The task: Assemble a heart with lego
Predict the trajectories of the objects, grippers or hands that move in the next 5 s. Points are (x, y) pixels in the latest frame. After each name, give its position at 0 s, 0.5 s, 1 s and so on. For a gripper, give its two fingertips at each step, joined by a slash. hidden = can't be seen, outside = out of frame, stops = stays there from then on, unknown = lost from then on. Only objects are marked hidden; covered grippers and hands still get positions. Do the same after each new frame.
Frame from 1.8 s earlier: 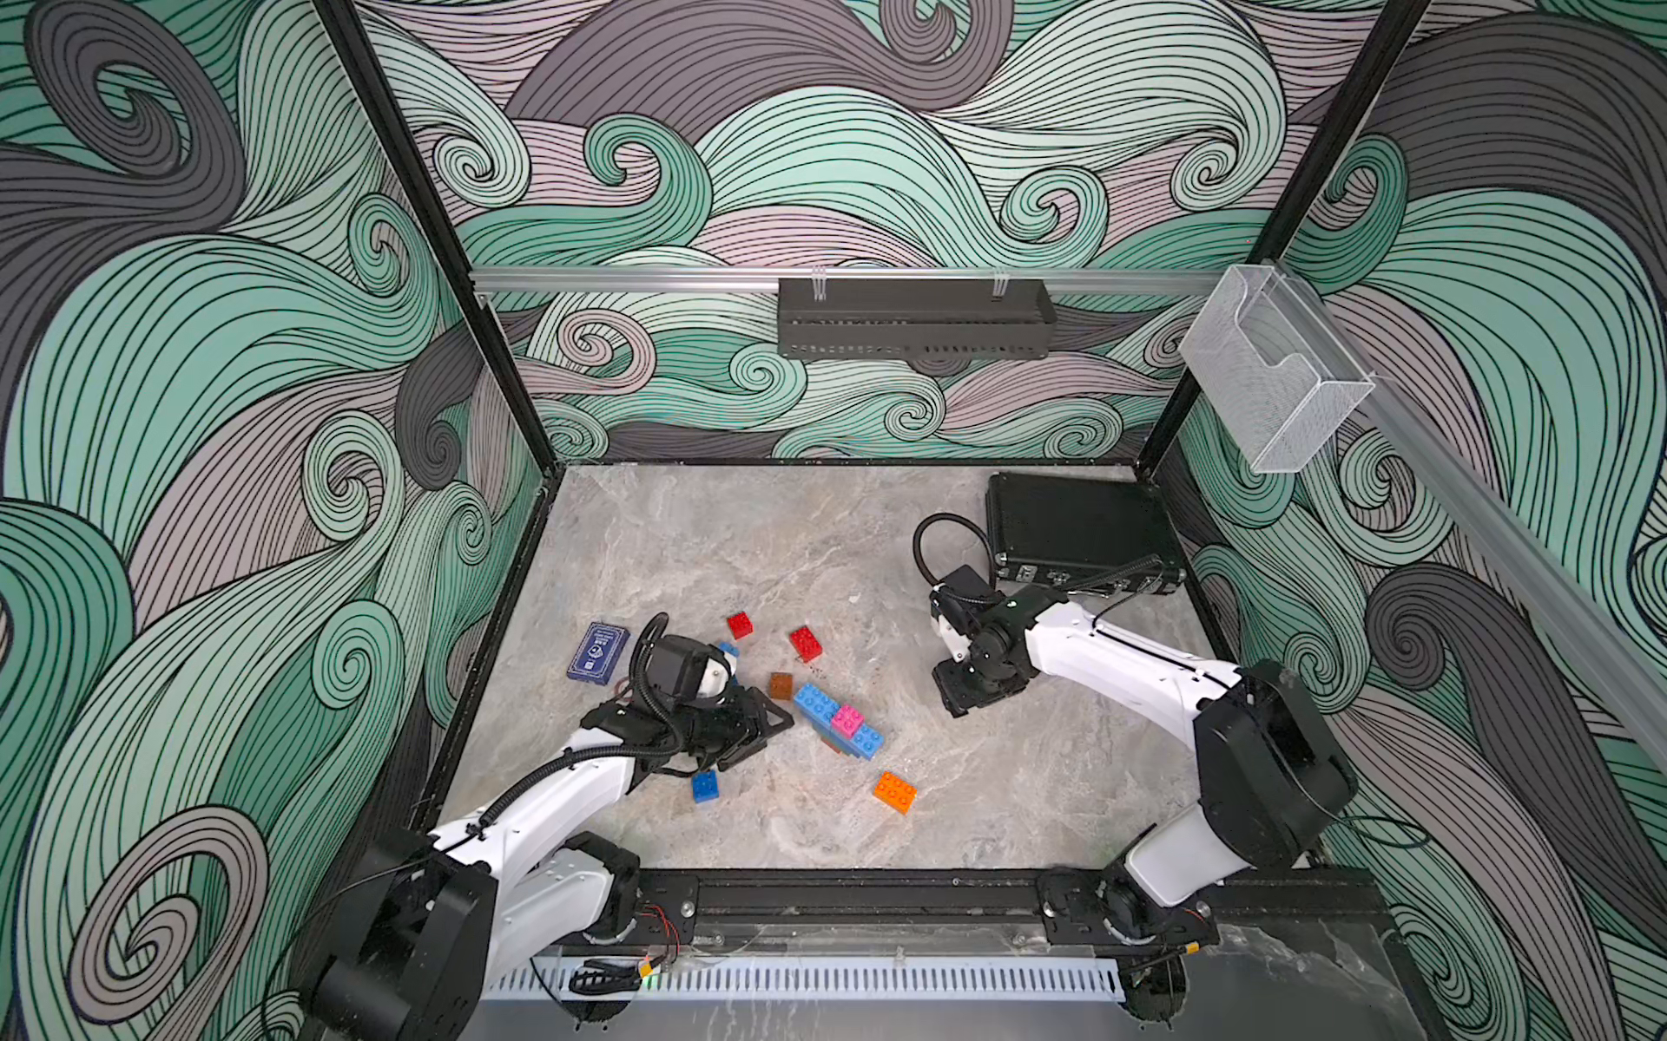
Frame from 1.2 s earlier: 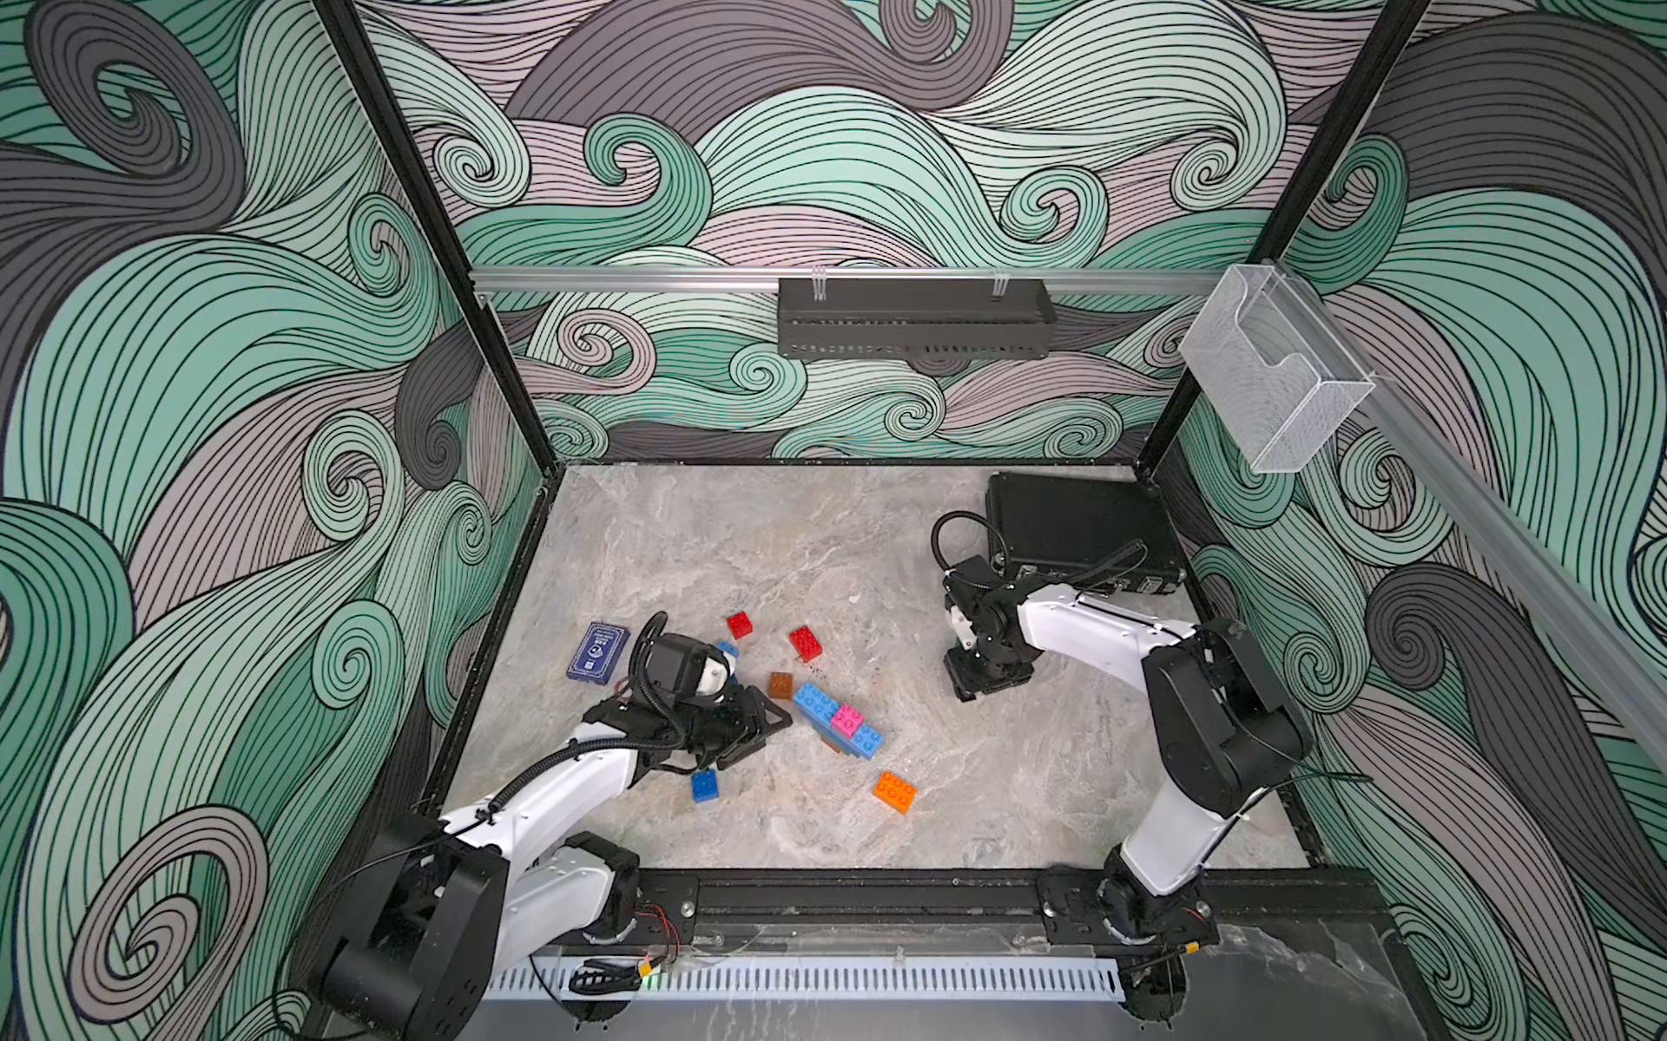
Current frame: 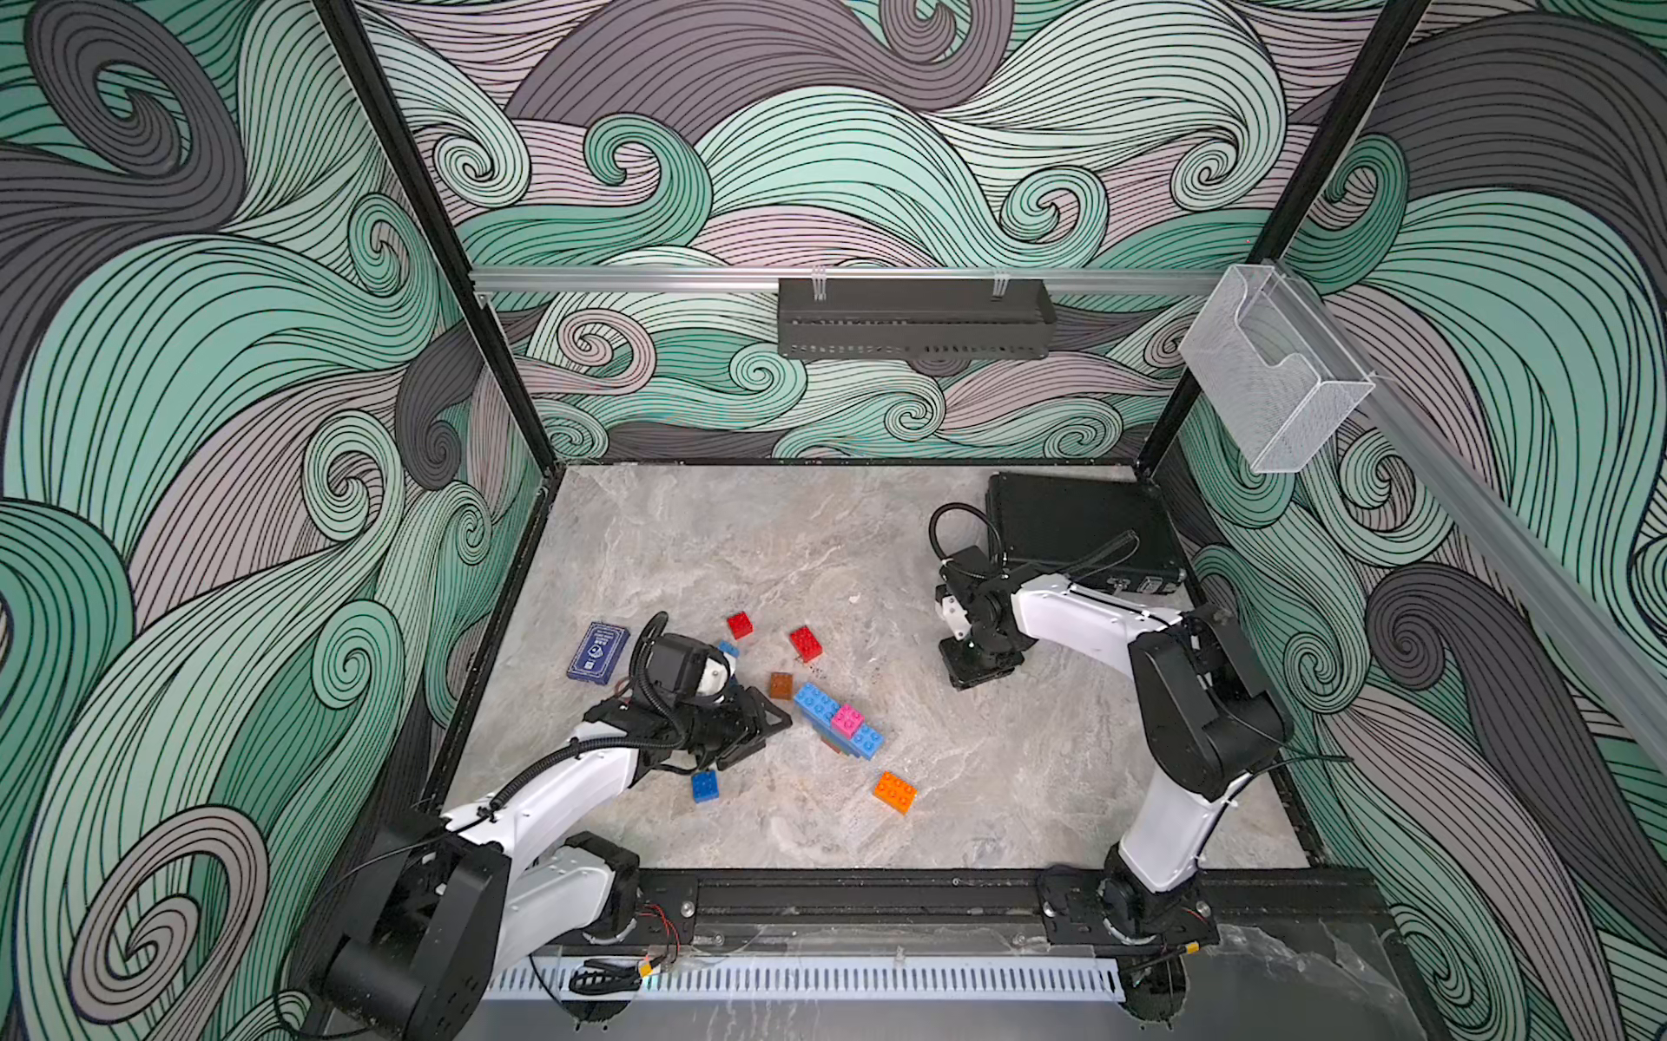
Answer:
robot's right gripper: (954, 682)/(975, 676) (953, 678)/(970, 672) (871, 661)/(887, 649) (826, 698)/(841, 683) (826, 712)/(839, 695) (824, 715)/(837, 698) (824, 722)/(836, 704) (827, 721)/(838, 703) (830, 721)/(844, 698) (829, 720)/(847, 691) (842, 704)/(858, 683)

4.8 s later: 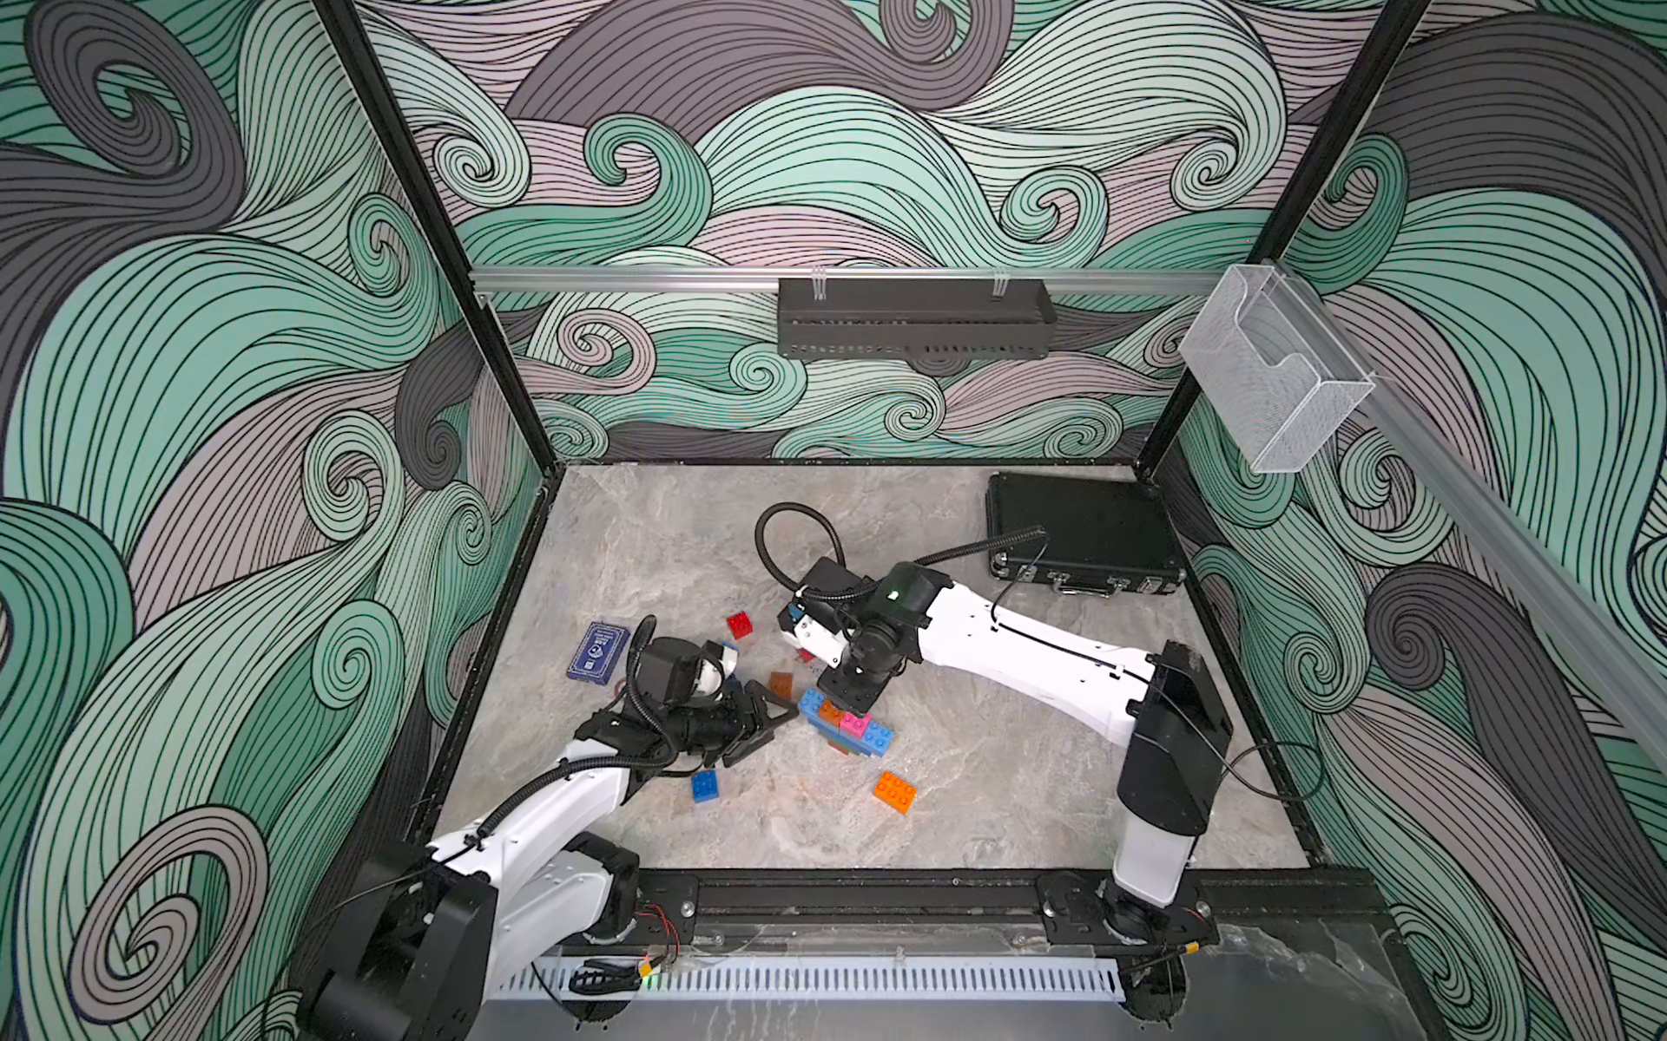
robot's left gripper: (774, 734)/(796, 712) (788, 732)/(811, 711) (798, 727)/(821, 706) (811, 720)/(833, 701) (818, 715)/(834, 702) (818, 715)/(833, 702) (817, 715)/(833, 702) (817, 715)/(833, 702) (811, 719)/(829, 705) (807, 701)/(825, 685) (793, 704)/(812, 689)

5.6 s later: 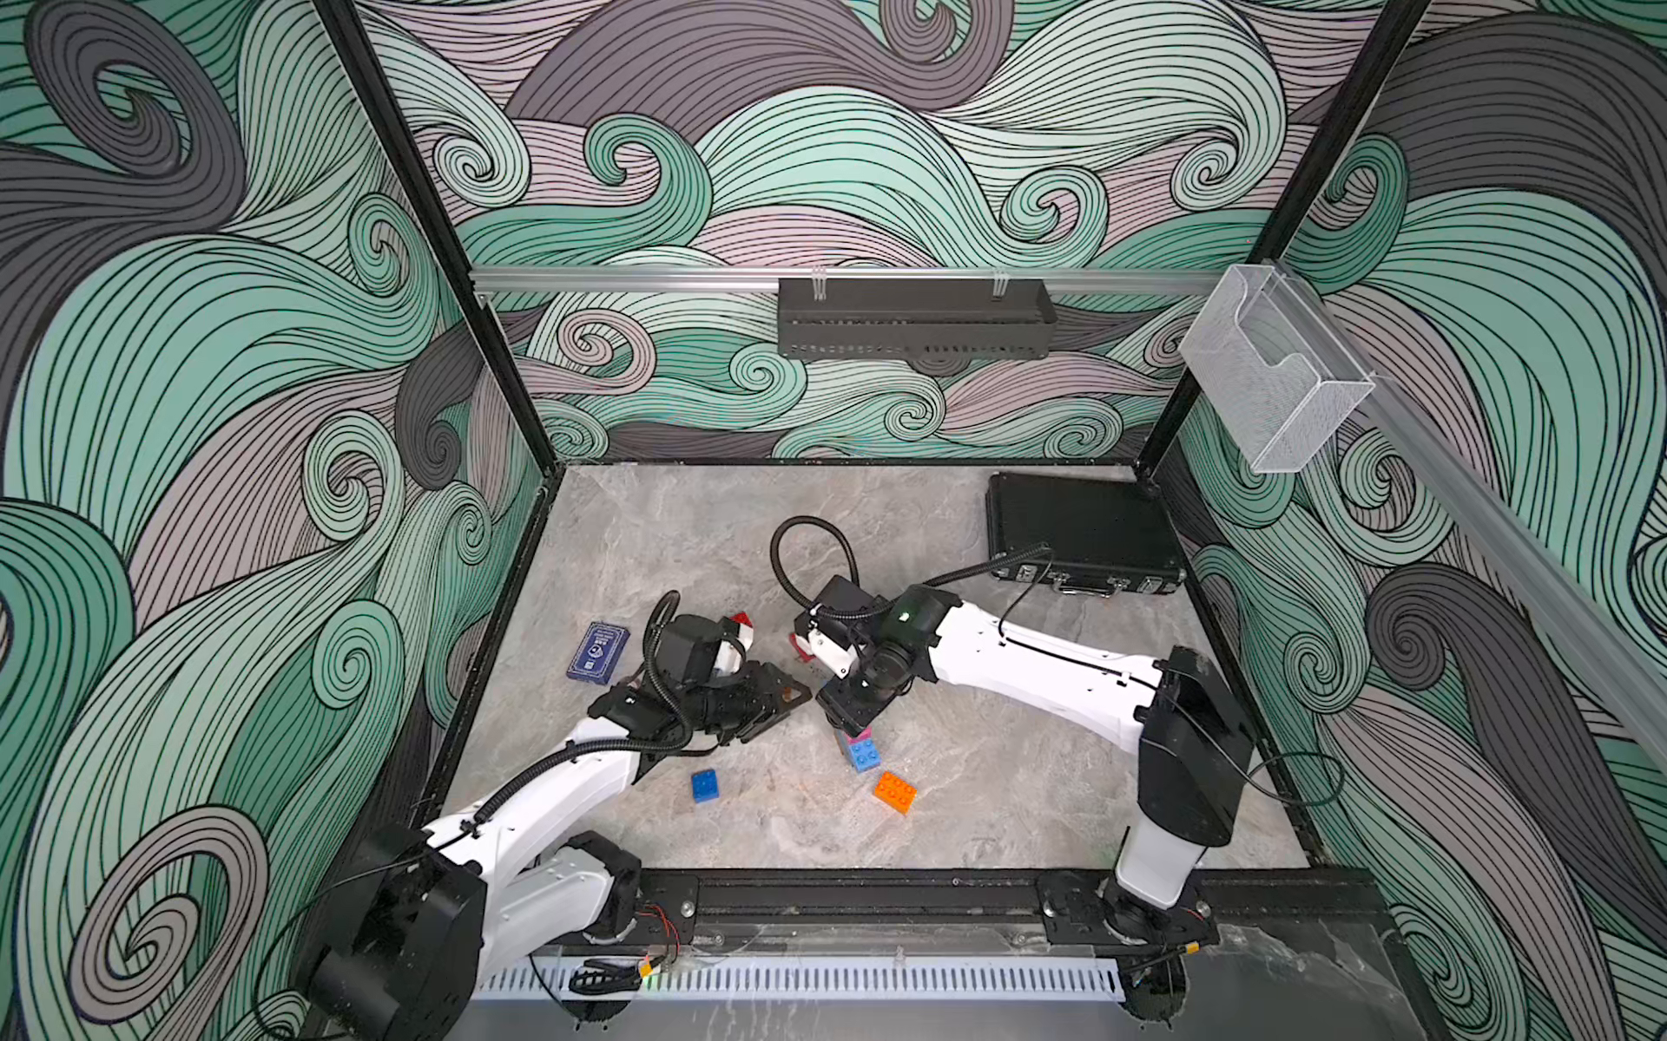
multicolour lego heart assembly: (852, 729) (853, 725) (857, 723) (855, 728) (850, 733) (853, 734) (858, 734) (862, 734) hidden (902, 682) (895, 656)
small orange-brown lego brick: hidden hidden hidden (857, 703) (857, 709) hidden hidden hidden hidden hidden (885, 635)
robot's left gripper: (790, 709)/(809, 694) (784, 716)/(803, 700) (782, 719)/(801, 702) (784, 720)/(803, 704) (785, 715)/(804, 699) (764, 733)/(784, 717) (753, 741)/(773, 724) stops
robot's right gripper: (833, 721)/(863, 691) (837, 729)/(856, 710) (843, 721)/(857, 706) (846, 717)/(872, 697) (862, 717)/(891, 695) (824, 774)/(858, 744) (787, 805)/(821, 778) (791, 777)/(826, 756) (860, 763)/(896, 743) (892, 749)/(931, 730) (886, 691)/(927, 678)

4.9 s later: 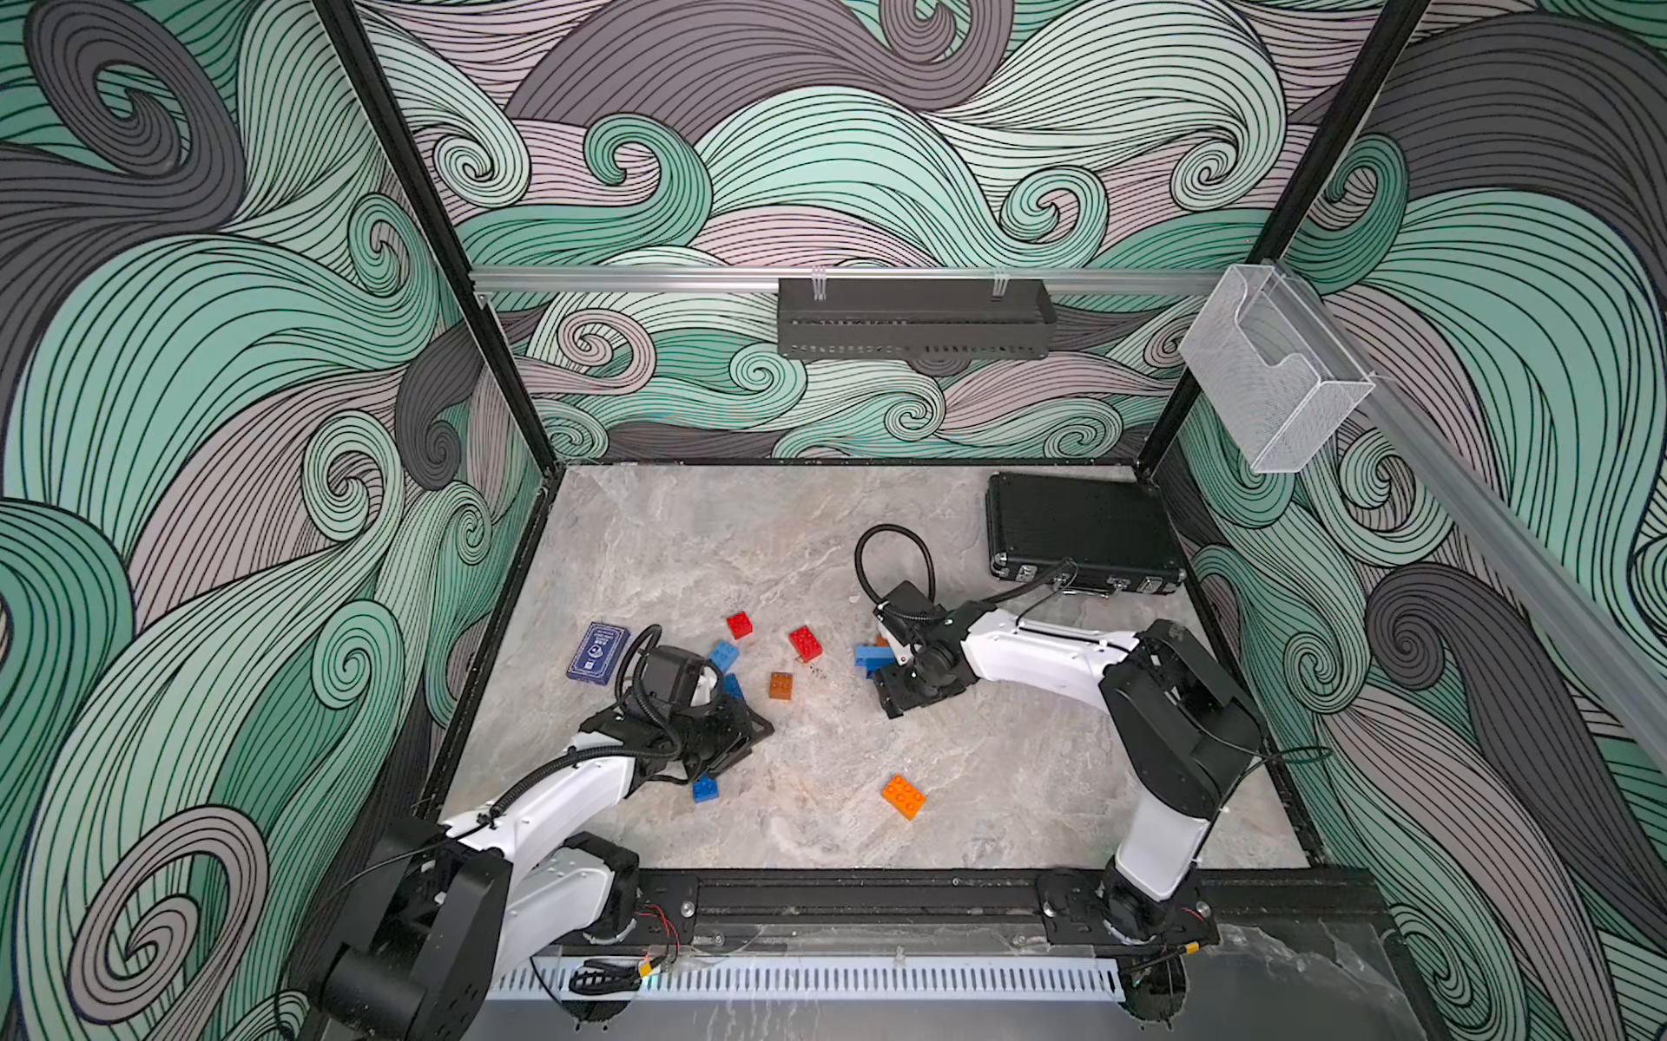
multicolour lego heart assembly: (893, 664) (901, 626) (908, 588) stops
small orange-brown lego brick: (883, 643) (892, 604) (900, 565) stops
brown square lego brick: (779, 684) (779, 684) (779, 684) (779, 684) hidden hidden (779, 690) (789, 703) (809, 716) (827, 721) (828, 721)
robot's left gripper: (751, 747)/(771, 729) (751, 741)/(771, 722) (748, 736)/(768, 717) (747, 724)/(768, 705) (761, 692)/(793, 684) (760, 693)/(794, 694) (771, 686)/(791, 687) (781, 703)/(801, 702) (803, 727)/(825, 725) (817, 726)/(846, 723) (811, 714)/(846, 711)
robot's right gripper: (884, 702)/(926, 688) (890, 650)/(928, 643) (897, 604)/(935, 600) (904, 614)/(944, 605) (913, 673)/(954, 663) (916, 683)/(957, 673) (916, 681)/(956, 671) (914, 682)/(954, 671) (924, 689)/(963, 677) (925, 696)/(964, 684) (916, 730)/(952, 713)

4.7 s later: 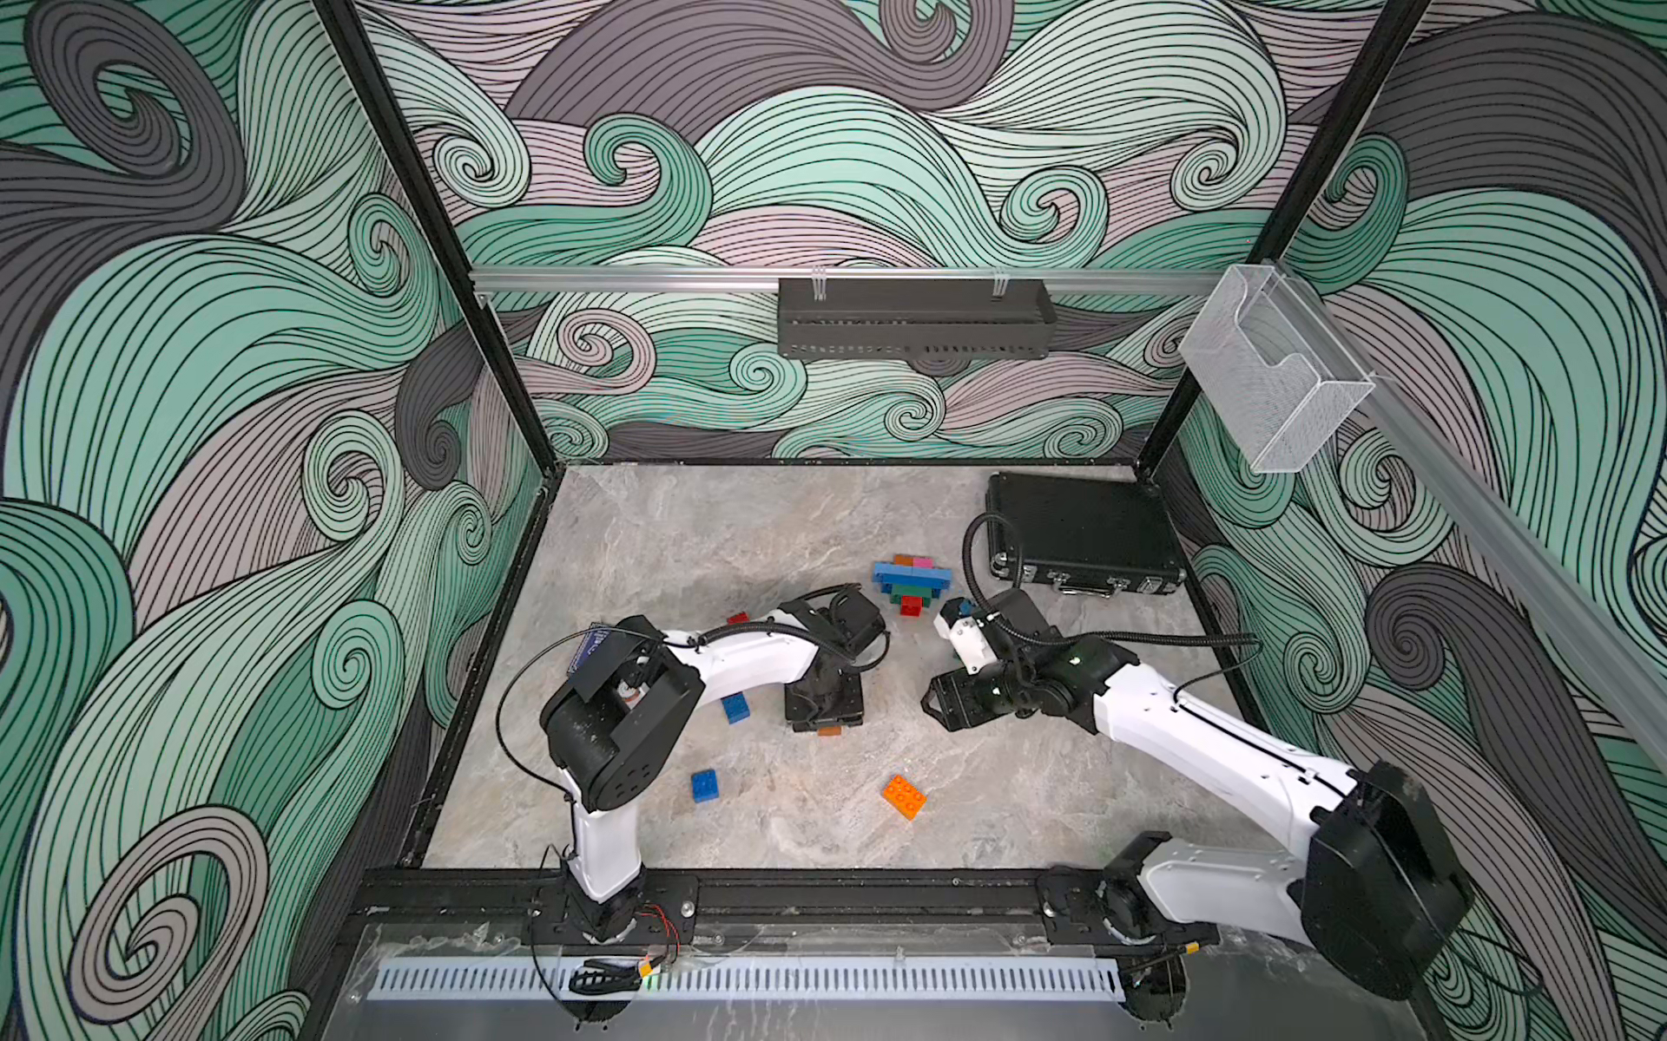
green lego brick: hidden hidden (974, 651) (973, 656) (967, 677) (961, 679) (961, 679) (959, 675) hidden hidden (833, 718)
robot's left gripper: (817, 726)/(851, 722) (788, 713)/(823, 708) (754, 712)/(788, 703) (751, 714)/(783, 704) (753, 720)/(784, 710) (754, 721)/(784, 710) (755, 721)/(784, 710) (755, 722)/(783, 712) (742, 724)/(771, 712) (724, 731)/(752, 717) (719, 734)/(746, 719)
robot's right gripper: (923, 706)/(961, 693) (919, 729)/(957, 711) (938, 654)/(982, 641) (939, 639)/(982, 631) (939, 682)/(974, 671) (949, 681)/(973, 673) (946, 684)/(969, 675) (951, 682)/(969, 674) (892, 703)/(903, 687) (857, 712)/(861, 691) (841, 732)/(842, 711)

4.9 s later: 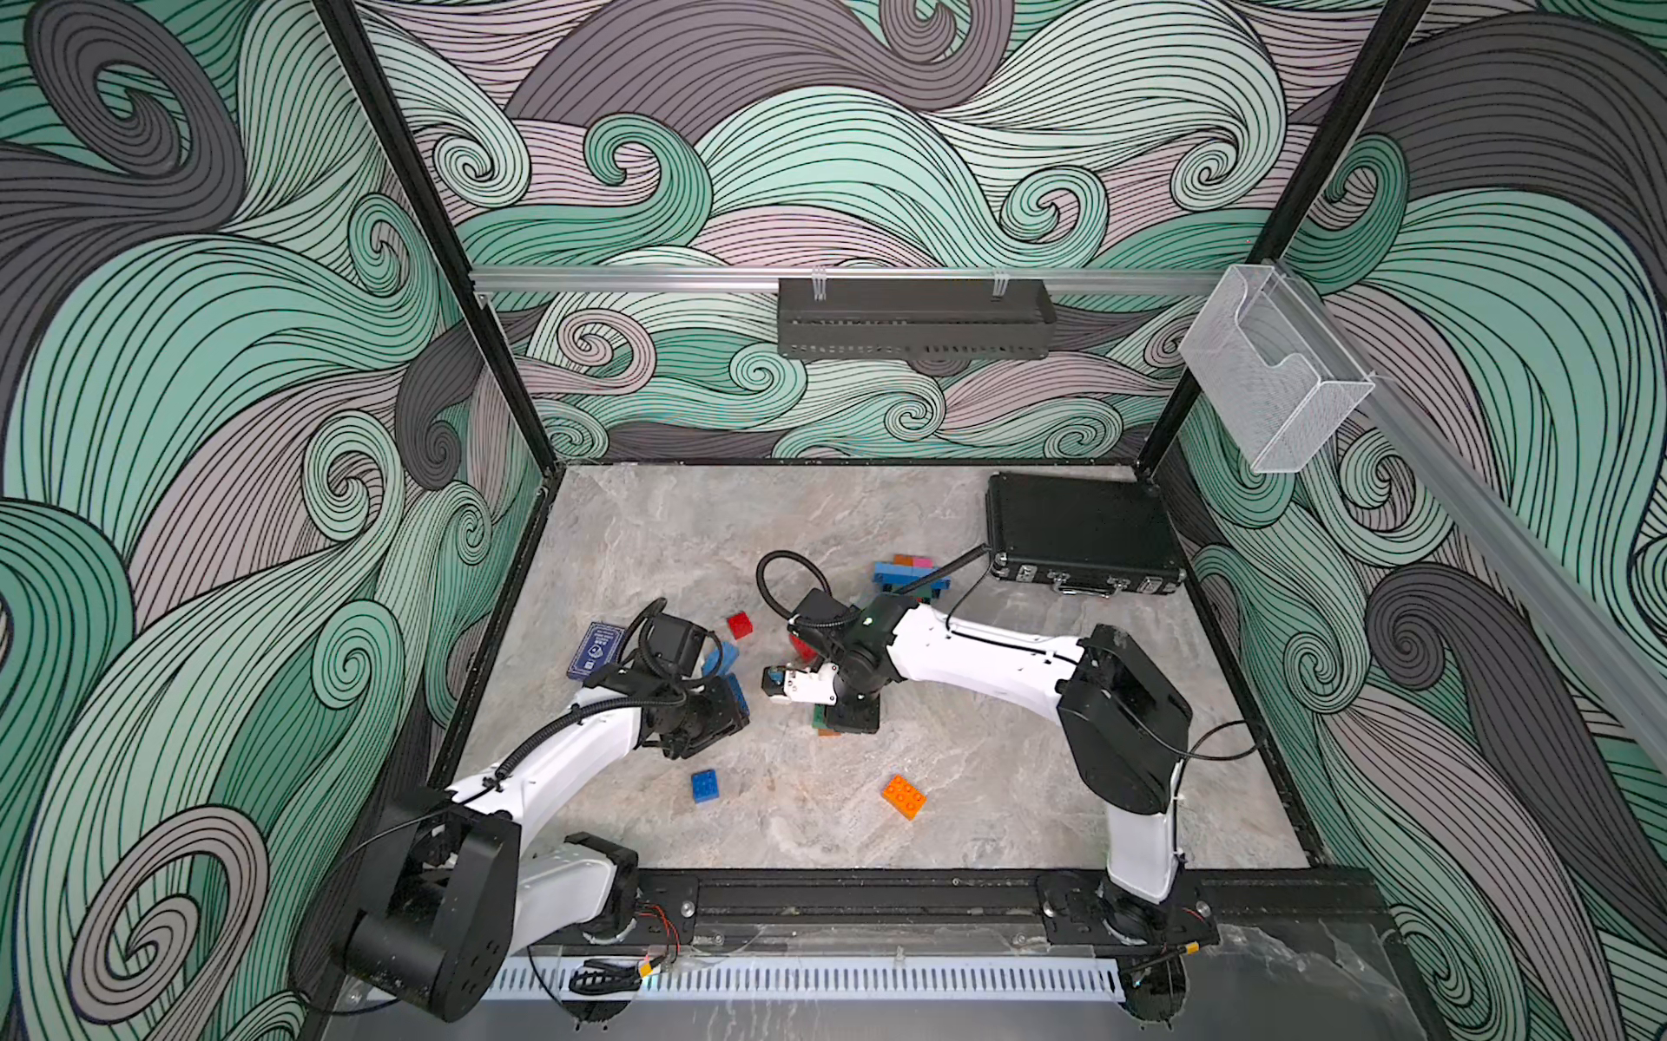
robot's left gripper: (719, 735)/(746, 719) (719, 738)/(746, 722) (719, 738)/(745, 723) (717, 739)/(743, 723) (717, 738)/(743, 722) (715, 739)/(741, 723) (709, 742)/(734, 725) (708, 741)/(734, 724) (708, 740)/(734, 723) (706, 729)/(732, 711) (708, 702)/(736, 685)
robot's right gripper: (840, 728)/(841, 706) (839, 729)/(839, 708) (834, 729)/(835, 707) (836, 728)/(836, 705) (832, 733)/(833, 712) (833, 733)/(833, 710) (829, 739)/(827, 716) (833, 756)/(833, 726) (826, 735)/(833, 689) (841, 703)/(877, 644) (842, 693)/(880, 655)

